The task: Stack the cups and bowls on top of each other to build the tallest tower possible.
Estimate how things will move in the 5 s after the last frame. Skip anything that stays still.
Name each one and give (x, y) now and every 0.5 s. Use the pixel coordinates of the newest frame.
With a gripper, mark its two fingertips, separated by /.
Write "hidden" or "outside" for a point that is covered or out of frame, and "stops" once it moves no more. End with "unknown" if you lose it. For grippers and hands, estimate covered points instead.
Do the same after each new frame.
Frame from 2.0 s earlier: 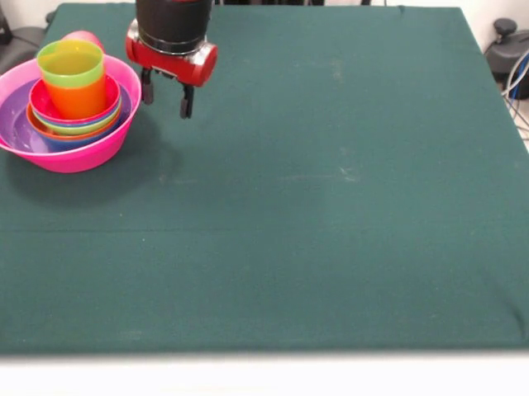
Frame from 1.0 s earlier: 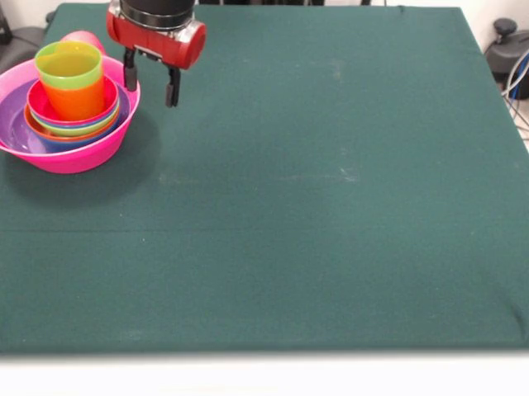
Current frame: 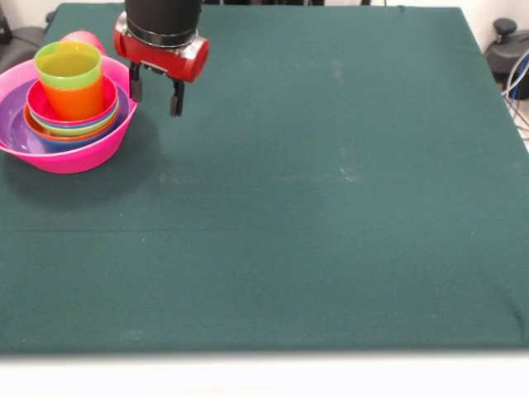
gripper: (172, 115)/(143, 104) (172, 115)/(143, 104) (169, 113)/(141, 101) (161, 103)/(132, 91) (149, 119)/(120, 107) (143, 126)/(114, 114) (140, 130)/(111, 118) (140, 133)/(110, 121) (140, 130)/(110, 118) (137, 125)/(106, 112) (144, 129)/(113, 117)

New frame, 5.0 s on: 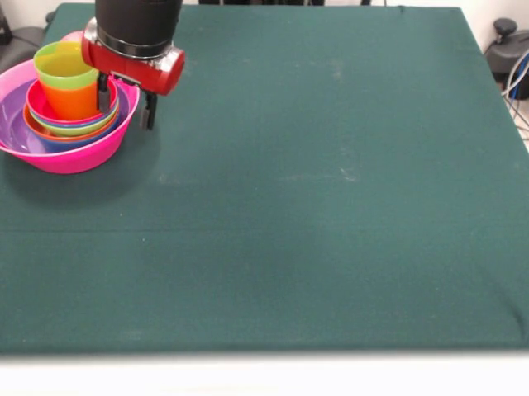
pink bowl with stacked bowls and cups: (67, 111) (67, 111) (67, 111) (68, 110) (69, 108) (71, 106) (74, 103) (77, 101) (78, 106) (74, 113) (75, 122)
gripper: (142, 128)/(111, 116) (153, 133)/(122, 121) (154, 134)/(124, 123) (157, 140)/(127, 129) (152, 145)/(122, 134) (151, 146)/(121, 135) (147, 159)/(116, 147) (155, 166)/(124, 155) (149, 162)/(139, 158) (141, 158)/(141, 158) (134, 152)/(134, 152)

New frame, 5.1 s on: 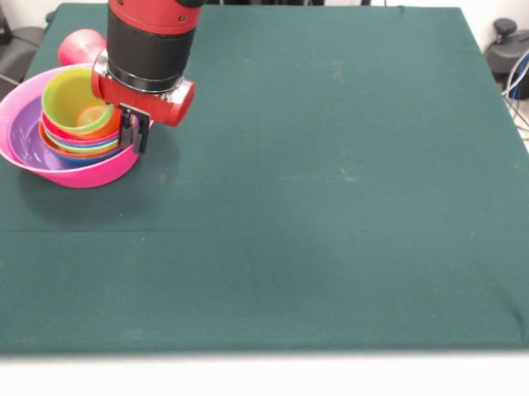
pink bowl with stacked bowls and cups: (75, 125) (79, 127) (115, 143) (161, 153) (175, 154) (188, 160) (211, 164) (216, 164) stops
gripper: (134, 152)/(134, 152) (141, 153)/(141, 153) (193, 157)/(193, 157) (246, 163)/(246, 163) (254, 171)/(254, 171) (269, 173)/(269, 173) (297, 174)/(297, 174) (318, 178)/(289, 168) (318, 178)/(286, 166) (316, 170)/(283, 157) (330, 107)/(293, 92)

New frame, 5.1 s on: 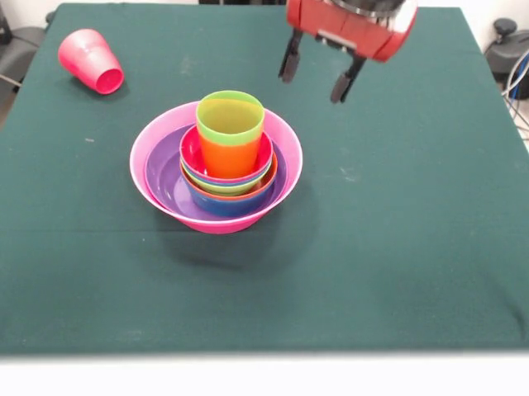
gripper: (331, 105)/(294, 89) (277, 47)/(237, 29) outside outside (97, 4)/outside (128, 11)/(105, 4) (132, 22)/(108, 17) (134, 25)/(111, 21) (132, 27)/(108, 23) (103, 17)/(80, 13) (87, 10)/(64, 6)

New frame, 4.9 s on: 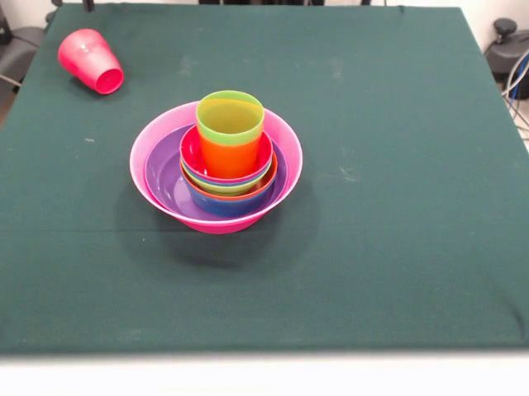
gripper: (88, 10)/(65, 6) (96, 17)/(73, 14) (116, 29)/(93, 28) (119, 34)/(94, 33) (110, 31)/(84, 30) (90, 26)/(76, 26) (84, 29)/(84, 29) (97, 29)/(77, 29) (93, 26)/(62, 25) (92, 30)/(65, 28) (127, 36)/(99, 36)

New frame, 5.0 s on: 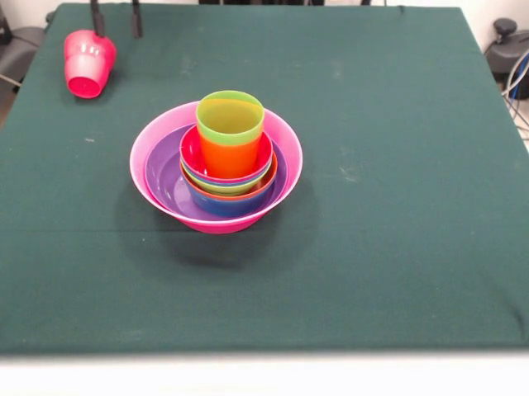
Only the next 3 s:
gripper: (140, 37)/(113, 37) (150, 31)/(123, 30) (134, 26)/(107, 24) (112, 22)/(86, 19) (122, 39)/(96, 37) (132, 43)/(104, 42) (113, 38)/(98, 36)

